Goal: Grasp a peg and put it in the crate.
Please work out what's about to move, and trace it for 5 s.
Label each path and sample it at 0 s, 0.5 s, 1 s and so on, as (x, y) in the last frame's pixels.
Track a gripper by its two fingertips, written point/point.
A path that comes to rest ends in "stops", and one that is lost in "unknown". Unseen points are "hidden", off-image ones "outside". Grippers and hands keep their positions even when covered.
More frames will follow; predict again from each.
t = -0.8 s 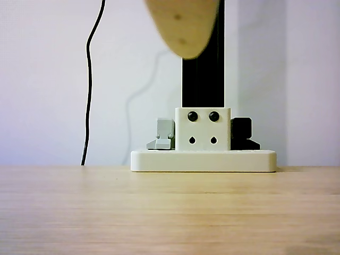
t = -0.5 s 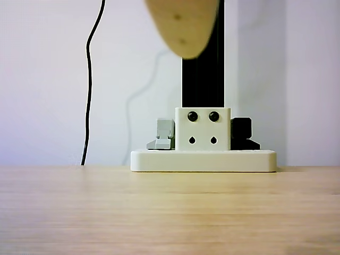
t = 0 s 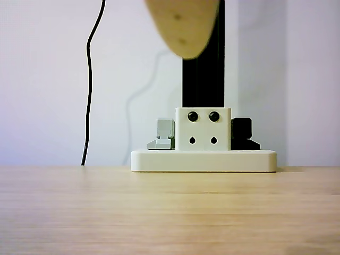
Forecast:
blue peg: hidden hidden hidden hidden hidden (173, 206) (205, 206) (193, 205) (179, 203) (192, 201) (197, 93)
white robot gripper: (186, 54)/(190, 57) (186, 55)/(190, 58) (197, 113)/(211, 126) (200, 123)/(222, 127) (197, 112)/(218, 116) (177, 120)/(217, 123) (149, 148)/(216, 148) (151, 173)/(212, 172) (160, 199)/(213, 200) (176, 204)/(213, 207) (183, 95)/(212, 99)

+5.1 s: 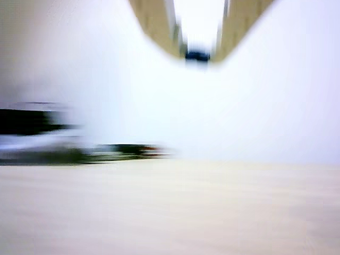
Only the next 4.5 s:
blue peg: (197, 57) hidden (195, 5) (194, 71) (194, 99) (181, 136) (196, 146) hidden hidden hidden
white robot gripper: (184, 58)/(212, 62) outside (183, 1)/(211, 9) (183, 67)/(209, 77) (183, 94)/(209, 102) (166, 106)/(209, 117) (188, 90)/(209, 99) outside outside outside

